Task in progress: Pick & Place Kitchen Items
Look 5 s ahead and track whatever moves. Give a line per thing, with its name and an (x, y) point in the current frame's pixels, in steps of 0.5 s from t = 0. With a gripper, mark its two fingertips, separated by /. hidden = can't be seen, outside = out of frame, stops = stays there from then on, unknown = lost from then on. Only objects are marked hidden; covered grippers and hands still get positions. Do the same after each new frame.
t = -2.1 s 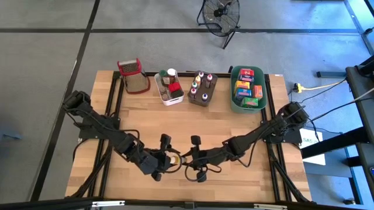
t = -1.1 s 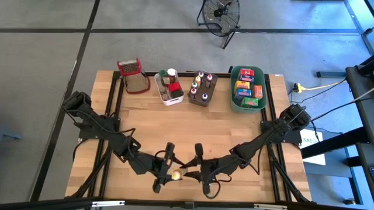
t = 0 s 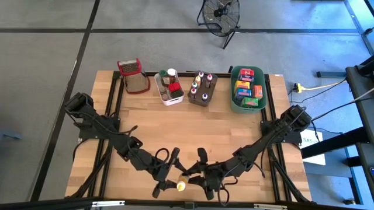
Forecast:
small yellow food coloring bottle: (182, 183) (182, 182) (179, 166) (175, 160) (173, 157) (174, 156) (174, 155) (174, 155) (174, 155) (174, 155) hidden
robot's left gripper: (191, 177)/(185, 189) (189, 179)/(186, 186) (183, 163)/(183, 169) (177, 156)/(177, 161) (175, 156)/(175, 161) (177, 153)/(177, 158) (178, 152)/(178, 157) (178, 152)/(178, 157) (178, 152)/(178, 158) (179, 149)/(179, 158) (178, 148)/(178, 157)
robot's right gripper: (183, 180)/(182, 174) (183, 180)/(182, 173) (187, 170)/(189, 159) (186, 168)/(187, 156) (180, 163)/(180, 152) (177, 163)/(176, 152) (176, 160)/(176, 149) (176, 159)/(175, 149) (176, 158)/(175, 151) (181, 158)/(181, 151) (200, 135)/(203, 130)

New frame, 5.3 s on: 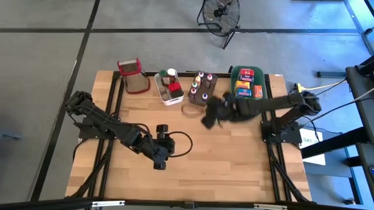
robot's left gripper: (175, 144)/(174, 152) (167, 132)/(166, 141) (157, 119)/(157, 127) (151, 120)/(150, 127) (154, 120)/(153, 127) (154, 121)/(153, 128) (149, 110)/(149, 118) (145, 100)/(147, 107) (148, 106)/(148, 106) (150, 110)/(150, 110) (153, 116)/(153, 116)
robot's right gripper: (206, 111)/(210, 107) (209, 84)/(213, 81) (205, 86)/(209, 83) (202, 89)/(206, 86) (199, 90)/(206, 86) (196, 85)/(202, 79) (205, 88)/(210, 80) (220, 111)/(221, 100) (245, 119)/(246, 110) (237, 124)/(237, 122) (231, 130)/(231, 130)

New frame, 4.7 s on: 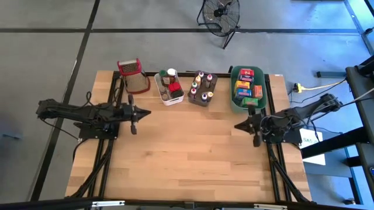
robot's left gripper: (151, 112)/(151, 112) (153, 117)/(153, 117) (153, 119)/(153, 120) (152, 121)/(152, 121) (152, 121)/(152, 122) (152, 120)/(152, 120) (149, 116)/(149, 116) stops

